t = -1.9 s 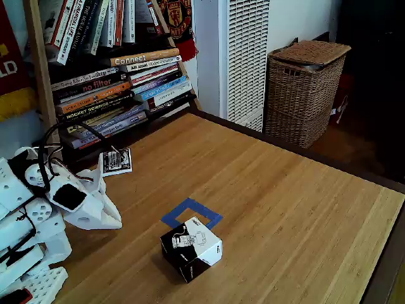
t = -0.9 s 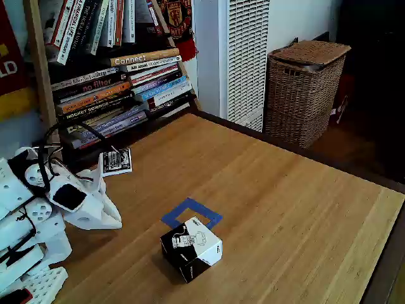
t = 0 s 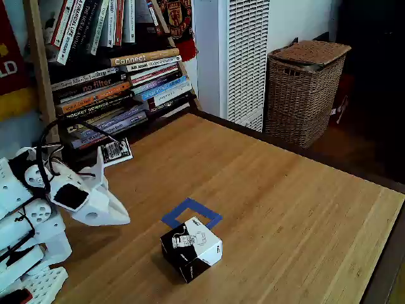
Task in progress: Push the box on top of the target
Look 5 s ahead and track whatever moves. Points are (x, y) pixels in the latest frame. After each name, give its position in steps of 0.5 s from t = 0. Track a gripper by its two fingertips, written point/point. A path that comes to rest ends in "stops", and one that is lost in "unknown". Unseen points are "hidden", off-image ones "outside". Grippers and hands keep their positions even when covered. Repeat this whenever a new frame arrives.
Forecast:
black and white box: (191, 248) (191, 248) (191, 248) (191, 248) (191, 248) (194, 246) (207, 237) (216, 229) (218, 227) stops
gripper: (129, 219)/(129, 219) (130, 214)/(130, 215) (137, 219)/(137, 219) (148, 254)/(148, 254) (162, 269)/(162, 269) (173, 265)/(173, 265) (193, 252)/(193, 253) (201, 242)/(201, 242) (184, 248)/(184, 248) (202, 230)/(202, 230) (224, 215)/(224, 216)

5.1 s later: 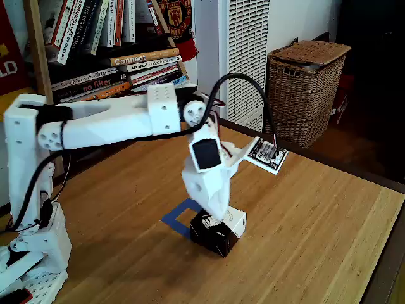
black and white box: (218, 227) (218, 227) (218, 227) (213, 225) (207, 223) (200, 220) (196, 218) (192, 216) (189, 214) stops
gripper: (228, 213)/(228, 213) (259, 199)/(259, 200) (261, 224)/(260, 224) (261, 239)/(261, 239) (238, 234)/(238, 234) (232, 230)/(232, 230) (220, 232)/(220, 233) (213, 237)/(213, 237) (205, 238)/(205, 238) (221, 234)/(221, 234) (200, 225)/(200, 226)

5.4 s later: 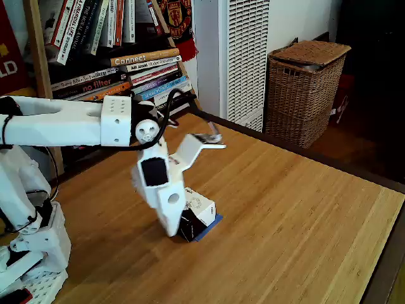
black and white box: (189, 214) (189, 214) (189, 214) (189, 213) (191, 213) (196, 209) stops
gripper: (165, 230)/(166, 230) (150, 234)/(150, 234) (148, 224)/(148, 224) (160, 221)/(161, 221) (173, 220)/(173, 220) (181, 221)/(181, 221) (191, 207)/(191, 207) (180, 167)/(180, 167) (160, 151)/(160, 151) (145, 156)/(145, 157) (149, 173)/(149, 173)

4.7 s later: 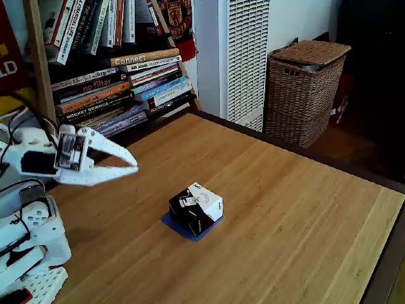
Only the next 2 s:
gripper: (145, 162)/(145, 162) (153, 187)/(153, 188) (156, 196)/(156, 196) (134, 215)/(134, 216) (130, 217)/(130, 217)

